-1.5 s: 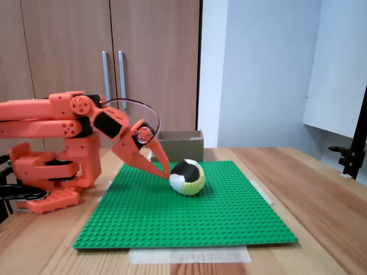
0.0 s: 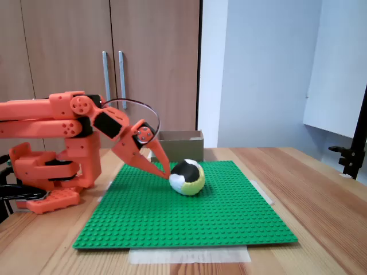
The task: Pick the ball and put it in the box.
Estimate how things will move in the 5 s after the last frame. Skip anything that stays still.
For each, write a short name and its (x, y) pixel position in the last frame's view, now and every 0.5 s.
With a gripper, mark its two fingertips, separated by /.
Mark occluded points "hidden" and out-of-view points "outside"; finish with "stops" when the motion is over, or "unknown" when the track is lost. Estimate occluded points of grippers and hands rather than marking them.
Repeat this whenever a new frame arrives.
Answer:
gripper: (172, 182)/(172, 182) (172, 182)/(172, 182) (172, 182)/(172, 182) (172, 179)/(172, 179) (172, 162)/(172, 162) (180, 149)/(180, 149) (186, 151)/(186, 151) (185, 161)/(184, 156) (181, 172)/(179, 160) (189, 173)/(186, 162) (188, 179)/(185, 168)

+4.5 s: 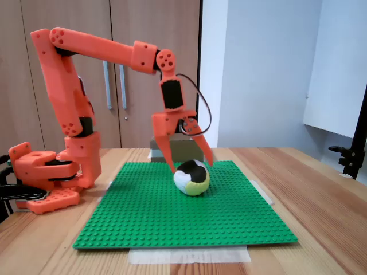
black, white and yellow ball: (192, 178) (191, 178) (191, 179) (191, 179) (190, 178) (184, 176) (189, 164) (193, 144) (193, 122) (185, 114) (181, 111)
gripper: (189, 173)/(186, 162) (188, 179)/(185, 168) (187, 182)/(185, 172) (185, 184)/(183, 177) (186, 182)/(186, 180) (187, 178)/(187, 177) (198, 165)/(197, 164) (206, 136)/(205, 136) (200, 120)/(199, 119) (190, 110)/(189, 110) (186, 107)/(185, 107)

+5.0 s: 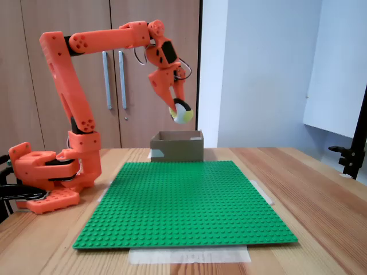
black, white and yellow ball: (181, 111) (171, 110) (170, 113) (173, 116) (176, 121) (177, 133) (179, 144) stops
gripper: (186, 107)/(185, 107) (176, 106)/(175, 106) (174, 109)/(173, 108) (177, 113)/(176, 112) (180, 118)/(179, 118) (182, 120)/(177, 119) (180, 124)/(172, 122) (183, 114)/(179, 113) (198, 111)/(197, 111) (202, 111)/(202, 111) (199, 109)/(199, 109)

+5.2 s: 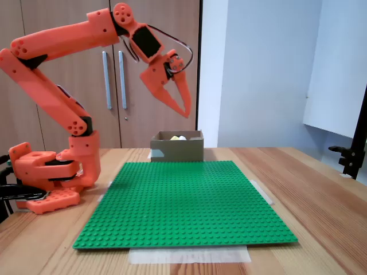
gripper: (199, 109)/(199, 109) (195, 113)/(195, 113) (192, 118)/(192, 118) (186, 127)/(186, 127) (185, 133)/(185, 133) (182, 139)/(182, 139) (177, 154)/(177, 154) (176, 158)/(176, 158) (173, 166)/(173, 166) (171, 176)/(171, 176) (169, 183)/(169, 183)

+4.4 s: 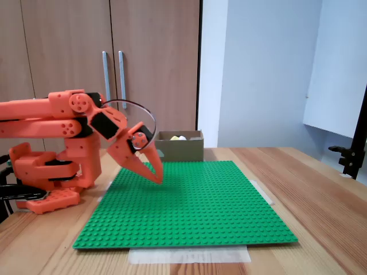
gripper: (171, 174)/(171, 174) (170, 182)/(170, 182) (170, 185)/(170, 185) stops

